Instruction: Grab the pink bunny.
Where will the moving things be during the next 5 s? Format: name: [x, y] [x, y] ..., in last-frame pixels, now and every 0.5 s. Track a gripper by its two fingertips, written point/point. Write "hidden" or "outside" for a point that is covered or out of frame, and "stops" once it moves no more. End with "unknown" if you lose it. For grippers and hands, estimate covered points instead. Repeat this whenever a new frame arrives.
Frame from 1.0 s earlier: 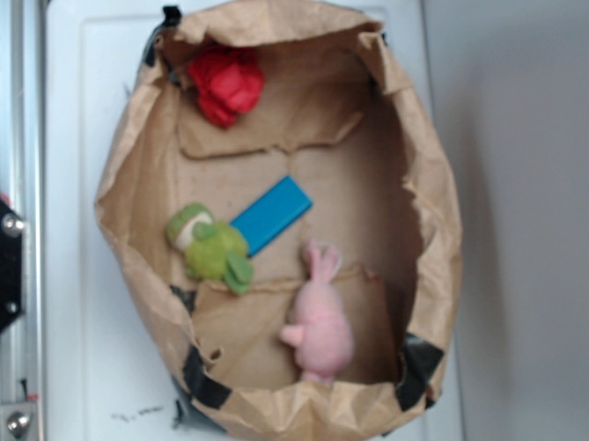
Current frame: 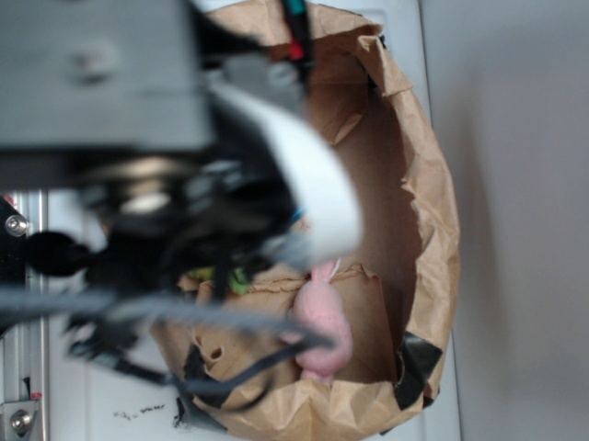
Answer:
pink plush bunny: [320, 321] [320, 321] [320, 321] [320, 321] [320, 321] [321, 321] [323, 321] [327, 327] [321, 316] [307, 283] [292, 250]
black robot gripper: [138, 299]/[166, 184] [290, 247]/[316, 159] [308, 276]/[334, 195] [309, 285]/[337, 207] [273, 301]/[306, 225] [221, 320]/[265, 247] [293, 347]/[355, 295] [301, 335]/[351, 317] [298, 325]/[343, 305] [287, 300]/[327, 265] [275, 275]/[311, 226]

